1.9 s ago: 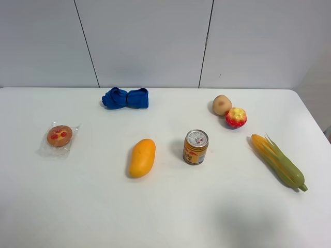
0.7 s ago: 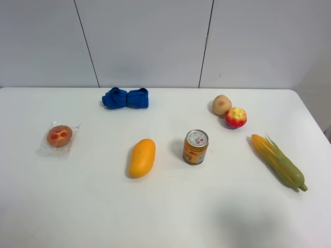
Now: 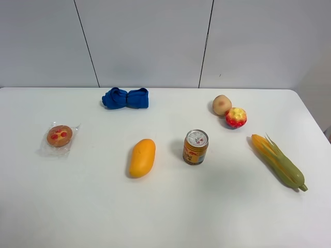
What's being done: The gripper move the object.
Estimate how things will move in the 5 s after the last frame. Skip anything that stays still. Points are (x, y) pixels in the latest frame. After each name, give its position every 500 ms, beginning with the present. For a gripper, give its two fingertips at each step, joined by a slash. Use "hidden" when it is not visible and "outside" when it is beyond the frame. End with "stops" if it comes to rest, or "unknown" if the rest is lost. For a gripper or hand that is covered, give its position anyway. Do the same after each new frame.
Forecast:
red and yellow toy fruit tart: (236, 118) (236, 118) (236, 118) (236, 118) (236, 118) (236, 118) (236, 118) (236, 118) (235, 115) (233, 95) (160, 75)
black robot gripper: outside (300, 92)/(298, 86) (263, 108)/(260, 102) (248, 115)/(246, 110) (239, 118)/(234, 112) (234, 118)/(227, 111) (231, 115)/(224, 108) (228, 122)/(220, 118) (230, 124)/(223, 115) (228, 106)/(221, 98) (163, 96)/(150, 88)

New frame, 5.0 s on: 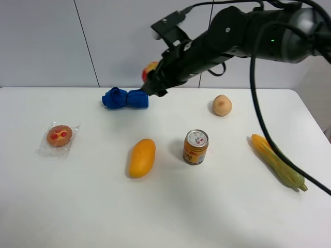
red and yellow toy fruit tart: (154, 74) (85, 116) (89, 128) (93, 141) (97, 154) stops
black robot gripper: (157, 96)/(144, 87) (82, 142)/(77, 123) (86, 154)/(81, 136) (90, 166)/(84, 149) (94, 179)/(87, 162) (89, 167)/(80, 149) (84, 155)/(73, 136) (167, 102)/(161, 91) (261, 67)/(257, 60) outside outside

